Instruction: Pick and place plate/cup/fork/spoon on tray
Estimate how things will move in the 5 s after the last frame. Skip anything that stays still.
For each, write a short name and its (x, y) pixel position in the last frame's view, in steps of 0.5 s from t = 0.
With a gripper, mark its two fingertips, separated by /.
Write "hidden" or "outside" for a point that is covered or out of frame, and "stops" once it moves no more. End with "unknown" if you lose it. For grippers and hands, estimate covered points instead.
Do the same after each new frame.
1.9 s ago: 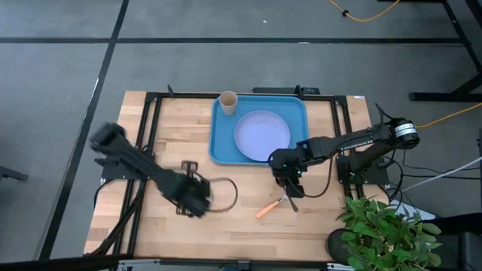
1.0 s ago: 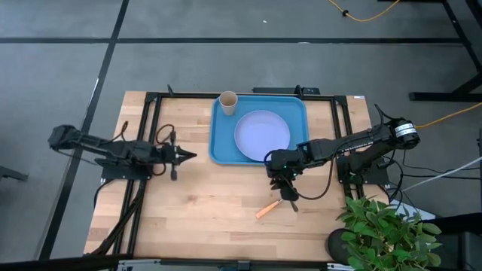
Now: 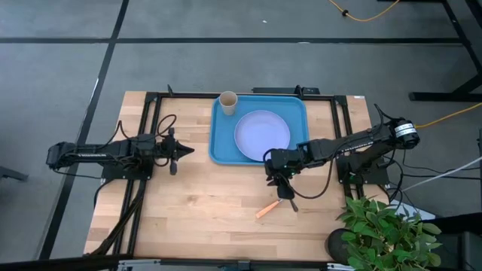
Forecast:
dark metal spoon: (288, 196) (288, 196) (288, 196) (288, 196) (288, 196) (288, 196) (288, 196) (289, 196) (290, 194) (294, 171) (298, 148)
robot's right gripper: (268, 186)/(267, 181) (265, 186)/(265, 181) (263, 183)/(262, 179) (258, 181)/(258, 177) (259, 179)/(261, 175) (274, 185)/(277, 182) (281, 190)/(284, 187) (283, 192)/(286, 190) (283, 191)/(283, 190) (283, 183)/(283, 183) (299, 141)/(299, 141)

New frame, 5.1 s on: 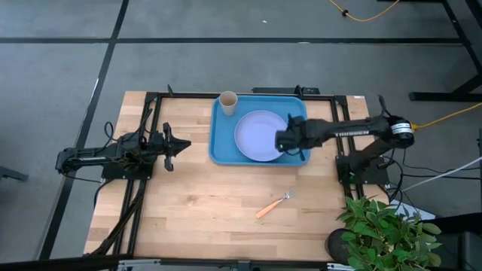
dark metal spoon: (299, 143) (298, 139) (298, 136) stops
robot's right gripper: (297, 138)/(297, 138) (295, 131)/(295, 131) (297, 132)/(297, 132) (298, 130)/(299, 130) (296, 130)/(299, 130) (289, 132)/(292, 132) (282, 131)/(285, 131) (287, 122)/(290, 121) (268, 162)/(270, 159) (265, 194)/(266, 192) (284, 204)/(285, 201)

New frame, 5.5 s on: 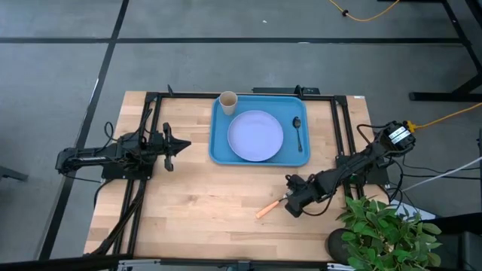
fork with orange handle: (275, 204) (270, 201) (270, 201) (271, 200) (276, 198) (280, 196) (281, 196) stops
robot's right gripper: (295, 200)/(297, 198) (285, 183)/(287, 181) (267, 178)/(269, 176) (259, 204)/(260, 201) (265, 211)/(266, 208) (283, 205)/(284, 202) (282, 199)/(285, 198) stops

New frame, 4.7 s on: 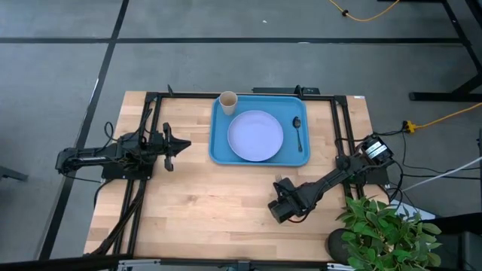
fork with orange handle: (281, 196) (285, 190) (290, 153) (289, 137) stops
robot's right gripper: (283, 199)/(288, 197) (287, 193)/(289, 192) (291, 155)/(293, 154) (287, 135)/(289, 134) (287, 133)/(288, 133) (287, 135)/(289, 135) (288, 135)/(289, 135) (289, 135)/(291, 135) (288, 136)/(293, 135) (284, 128)/(290, 127) (266, 124)/(271, 122)

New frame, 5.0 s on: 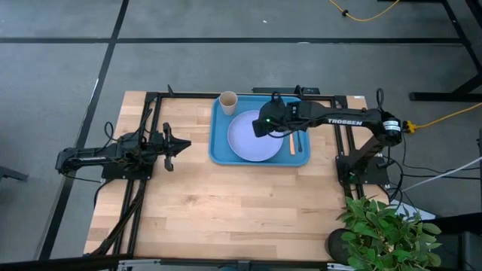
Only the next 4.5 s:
robot's right gripper: (266, 124)/(271, 122) (260, 138)/(265, 136) (273, 147)/(276, 143) (299, 154)/(300, 150) (303, 158)/(302, 154) stops

